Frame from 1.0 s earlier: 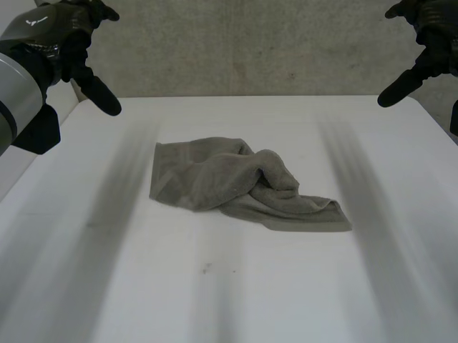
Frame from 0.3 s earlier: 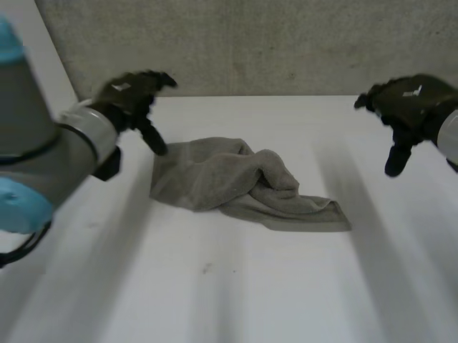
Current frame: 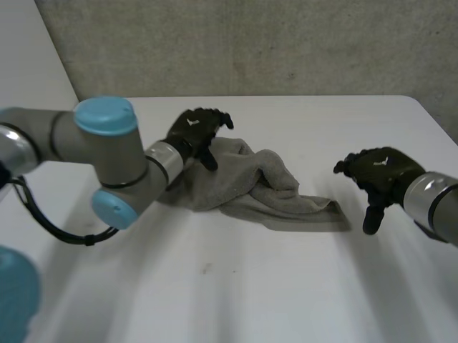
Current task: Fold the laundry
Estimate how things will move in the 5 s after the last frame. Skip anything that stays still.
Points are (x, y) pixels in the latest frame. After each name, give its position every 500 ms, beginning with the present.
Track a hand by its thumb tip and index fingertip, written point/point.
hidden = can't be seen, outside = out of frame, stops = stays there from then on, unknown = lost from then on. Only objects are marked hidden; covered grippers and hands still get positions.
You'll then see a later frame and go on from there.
gray towel: (241, 184) (243, 175) (237, 129) (226, 56) (226, 103) (233, 203) (233, 202) (233, 202) (235, 202) (243, 206) (233, 195)
left hand: (213, 167)/(231, 126) (199, 144)/(214, 116) (176, 108)/(188, 89) (146, 64)/(156, 50) (141, 114)/(154, 85) (148, 212)/(166, 162) (141, 241)/(156, 207) (149, 233)/(160, 213) (147, 206)/(156, 194) (130, 153)/(140, 143) (125, 111)/(136, 102)
right hand: (369, 230)/(336, 170) (348, 212)/(326, 153) (337, 156)/(323, 112) (333, 76)/(322, 54) (333, 113)/(319, 92) (335, 212)/(316, 178) (343, 241)/(318, 197) (342, 241)/(316, 197) (342, 243)/(314, 196) (338, 259)/(305, 205) (325, 284)/(297, 232)

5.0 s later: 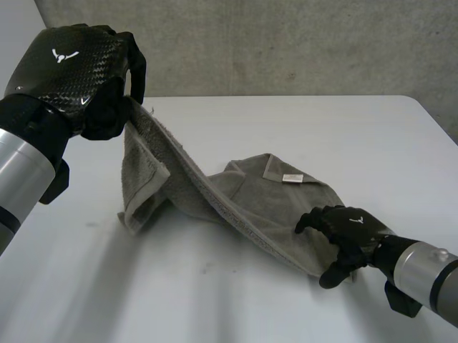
gray towel: (233, 195) (221, 193) (208, 198) (240, 226) (218, 75) (222, 134) (229, 184) (229, 186) (229, 181) (239, 225) (245, 210)
left hand: (125, 111)/(136, 102) (97, 111)/(108, 102) (92, 139)/(102, 130) (111, 242)/(125, 231) outside (129, 190)/(137, 178) (120, 224)/(130, 211) (119, 239)/(132, 215) (97, 229)/(107, 212) (74, 226)/(89, 212) (121, 171)/(129, 159)
right hand: (325, 284)/(297, 232) (324, 280)/(303, 233) (344, 238)/(328, 208) (378, 255)/(349, 235) outside (316, 198)/(303, 177) (345, 226)/(331, 204) (349, 224)/(335, 204) (359, 220)/(343, 199) (380, 254)/(351, 229) (364, 211)/(344, 194)

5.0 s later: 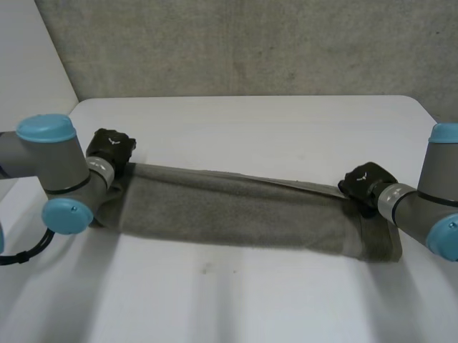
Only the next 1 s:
left hand: (121, 171)/(129, 159) (127, 168)/(143, 120) (119, 184)/(132, 119)
right hand: (364, 211)/(344, 194) (366, 191)/(343, 141) (389, 244)/(366, 186)

